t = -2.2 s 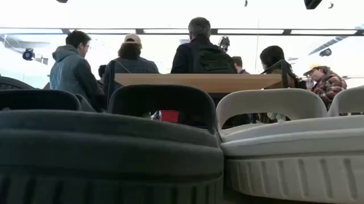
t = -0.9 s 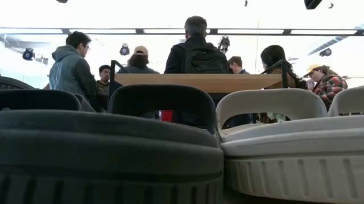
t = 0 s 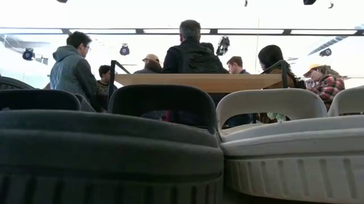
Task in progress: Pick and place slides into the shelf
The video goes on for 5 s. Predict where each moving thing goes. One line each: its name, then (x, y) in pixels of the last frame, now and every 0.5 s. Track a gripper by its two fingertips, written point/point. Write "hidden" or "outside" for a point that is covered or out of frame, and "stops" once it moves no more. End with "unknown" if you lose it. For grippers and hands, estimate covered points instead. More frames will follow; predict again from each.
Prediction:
white slide sandal: (354, 109) (354, 109) (354, 109) (354, 109) (354, 109) (354, 109) (354, 109) (354, 109) (330, 75) (305, 41) (284, 32)
robot's right gripper: outside outside outside outside outside outside outside outside outside (331, 58)/(331, 58) (247, 10)/(247, 10)

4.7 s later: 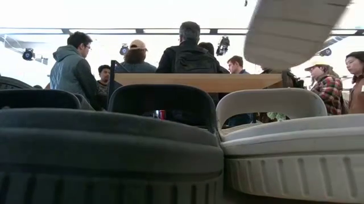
white slide sandal: (296, 27) (276, 35) (256, 44) (249, 51) (251, 58) (253, 65) (251, 63) (248, 62) (247, 63) (249, 65) (250, 66)
robot's right gripper: (285, 18)/(285, 18) (243, 16)/(243, 16) (234, 42)/(234, 42) (236, 59)/(236, 59) (238, 67)/(238, 67) (238, 73)/(238, 71) (237, 72)/(237, 66) (242, 57)/(243, 53) (239, 69)/(240, 64) (245, 70)/(247, 65) (251, 66)/(252, 62)

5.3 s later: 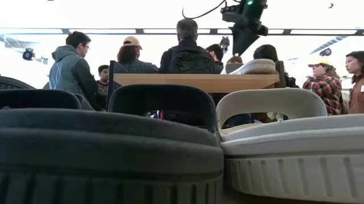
white slide sandal: (299, 147) (299, 147) (299, 147) (299, 147) (299, 147) (299, 147) (299, 147) (299, 146) (296, 135) (292, 115) (258, 58)
black slide sandal: (114, 151) (114, 151) (114, 151) (114, 151) (114, 151) (114, 151) (114, 151) (114, 151) (114, 151) (116, 151) (123, 151)
robot's right gripper: (232, 55)/(236, 56) (208, 72)/(211, 71) (211, 80)/(212, 80) (214, 79)/(216, 78) (196, 40)/(197, 43) (247, 22)/(246, 26) (312, 43)/(300, 48) (303, 95)/(291, 92) (268, 103)/(264, 96) (250, 109)/(249, 104) (239, 73)/(239, 73)

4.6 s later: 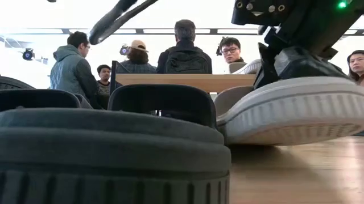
white slide sandal: (291, 111) (250, 44) (217, 25) (208, 40) (205, 56) (207, 64) (214, 67) (218, 68) stops
black slide sandal: (117, 151) (125, 151) stops
robot's right gripper: (248, 104)/(248, 103) (236, 53)/(236, 53) (217, 14)/(217, 14) (205, 43)/(205, 43) (203, 64)/(203, 64) (206, 71)/(206, 71) (213, 69)/(213, 68) (212, 66)/(212, 62) (207, 46)/(209, 46) (187, 63)/(187, 63) (188, 76)/(188, 76)

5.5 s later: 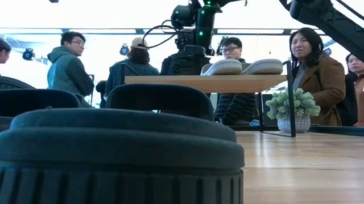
robot's left gripper: outside outside (101, 30)/(101, 30) (123, 58)/(123, 58) (128, 69)/(128, 69) (128, 62)/(128, 62) (120, 67)/(120, 67) (127, 67)/(127, 67) (101, 72)/(101, 72) (53, 66)/(53, 65) (20, 73)/(15, 72)
robot's right gripper: (197, 77)/(197, 77) (179, 51)/(180, 51) (181, 30)/(182, 31) (180, 41)/(180, 41) (178, 48)/(178, 48) (183, 60)/(183, 60) (180, 57)/(180, 57) (179, 57)/(180, 57) (184, 43)/(185, 44) (184, 34)/(185, 38) (193, 23)/(200, 28)

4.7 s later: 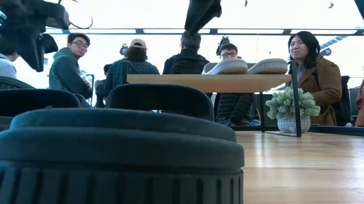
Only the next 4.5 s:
black slide sandal: hidden hidden hidden hidden hidden hidden (72, 22) (114, 22) (151, 45) (153, 62)
robot's left gripper: (41, 71)/(37, 69) outside outside outside (6, 105)/outside outside (53, 29)/(53, 29) (133, 9)/(133, 9) (162, 43)/(162, 43) (161, 56)/(161, 56)
robot's right gripper: (187, 30)/(191, 34) (200, 25)/(207, 29) (208, 34)/(212, 34) (209, 35)/(212, 35) (209, 35)/(212, 35) (209, 35)/(212, 35) (213, 24)/(217, 25) (214, 20)/(220, 21) (226, 7)/(233, 9) (237, 16)/(244, 17)

